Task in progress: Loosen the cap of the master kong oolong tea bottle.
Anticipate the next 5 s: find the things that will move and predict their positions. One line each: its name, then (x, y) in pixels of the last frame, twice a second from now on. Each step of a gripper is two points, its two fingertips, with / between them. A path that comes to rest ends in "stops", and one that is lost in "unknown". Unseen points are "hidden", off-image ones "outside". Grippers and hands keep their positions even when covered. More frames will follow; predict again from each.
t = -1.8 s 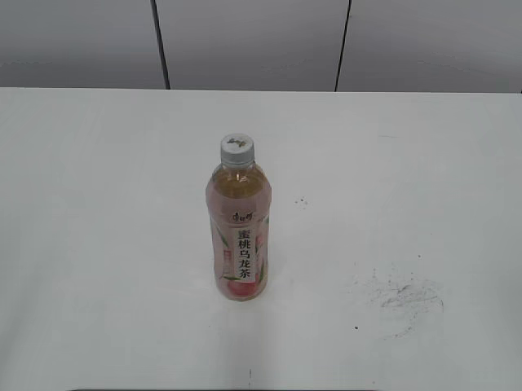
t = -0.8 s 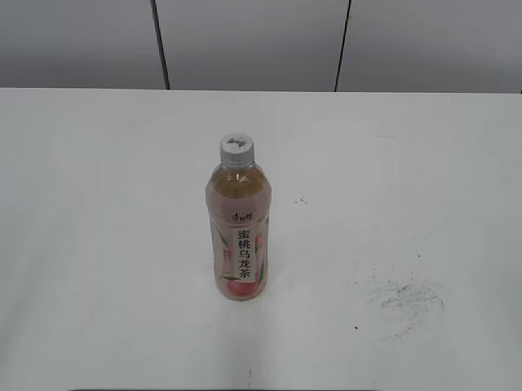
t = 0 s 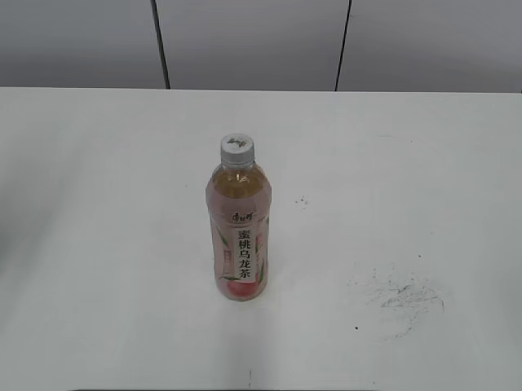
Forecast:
robot's left gripper: outside outside (2, 69)/(41, 68) (41, 68)/(85, 74) (104, 155)/(137, 175) (156, 197)/(178, 230) (195, 198)/(215, 236) (203, 174)/(224, 210) (240, 159)/(261, 199) (251, 178)/(272, 214) (249, 189)/(269, 221)

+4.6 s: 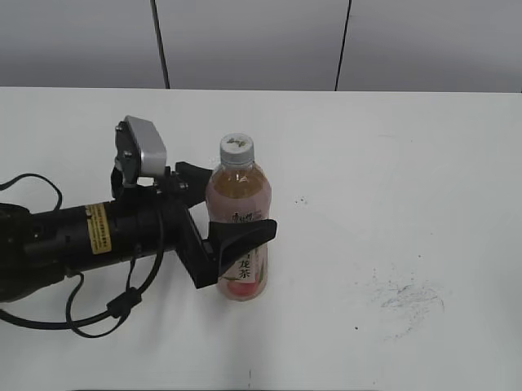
robot's left gripper: (249, 186)/(271, 220) (251, 192)/(268, 218) (252, 193)/(268, 217) (252, 193)/(268, 217) (253, 194)/(268, 219) (257, 199)/(270, 228) stops
robot's right gripper: outside outside outside outside outside outside (403, 65)/(439, 40) (227, 81)/(270, 65) (207, 115)/(254, 102) (226, 159)/(268, 143) (227, 170)/(268, 153)

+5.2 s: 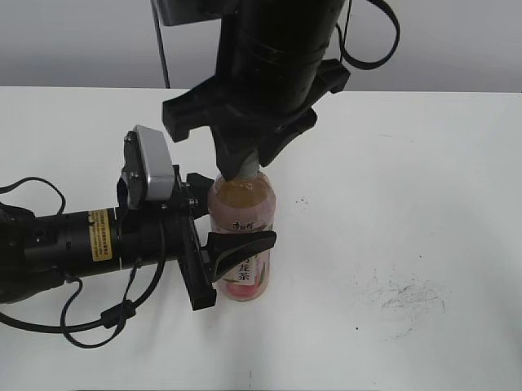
white bottle cap: (241, 158) (240, 161) (238, 164) (235, 163) (232, 163) (230, 162) (229, 161) (230, 161) (230, 161) (229, 162) (231, 166)
robot's left gripper: (259, 201)/(271, 232) (259, 203)/(271, 234) (259, 207)/(271, 237) stops
robot's right gripper: (233, 170)/(260, 158) (238, 173)/(253, 154) (245, 177)/(237, 153) (244, 180)/(215, 166) (244, 181)/(207, 167) (245, 176)/(252, 126) (200, 168)/(247, 144) (216, 173)/(251, 157) (212, 167)/(243, 154) (219, 174)/(240, 160) (238, 180)/(222, 158)

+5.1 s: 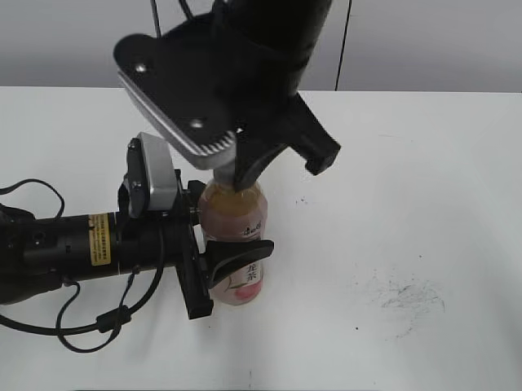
robot's right gripper: (240, 179)/(218, 159) (242, 169)/(210, 168) (250, 182)/(215, 137) (212, 170)/(240, 131) (211, 166)/(254, 149) (215, 169)/(239, 157) (231, 177)/(222, 153) (242, 168)/(211, 162) (244, 187)/(216, 138) (211, 178)/(246, 146) (217, 165)/(252, 151)

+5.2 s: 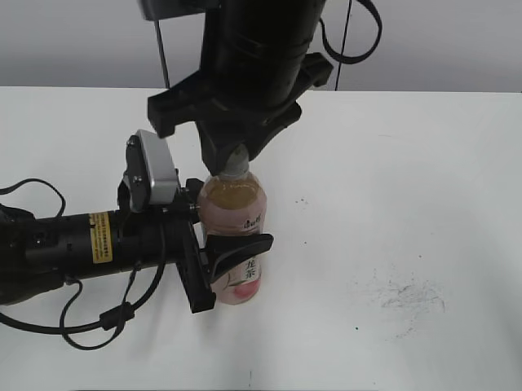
robot's right gripper: (222, 164)/(246, 152) (233, 172)/(230, 148) (241, 169)/(209, 162) (233, 182)/(190, 159) (227, 183)/(241, 136) (206, 169)/(252, 153) (224, 169)/(240, 151) (242, 171)/(220, 152) (242, 158)/(212, 159) (241, 158)/(211, 157) (239, 178)/(197, 137)

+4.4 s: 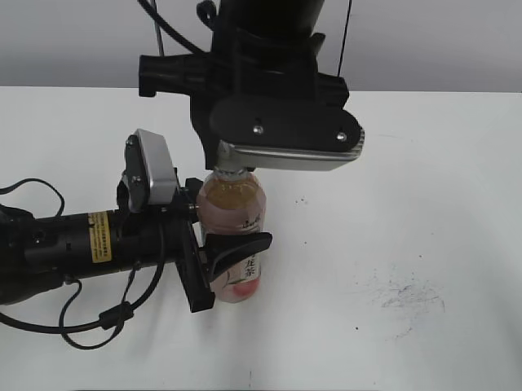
white bottle cap: (230, 157) (230, 157) (230, 157) (230, 157) (230, 157) (230, 157) (228, 154) (229, 143) (231, 132) hidden (379, 256)
robot's right gripper: (242, 157)/(211, 157) (238, 179)/(188, 141) (207, 171)/(240, 138) (204, 160)/(246, 147) (214, 159)/(238, 148) (226, 167)/(222, 143) (239, 160)/(209, 152) (240, 151)/(210, 153) (265, 123)/(235, 121) (366, 150)/(355, 133) (371, 246)/(376, 234)

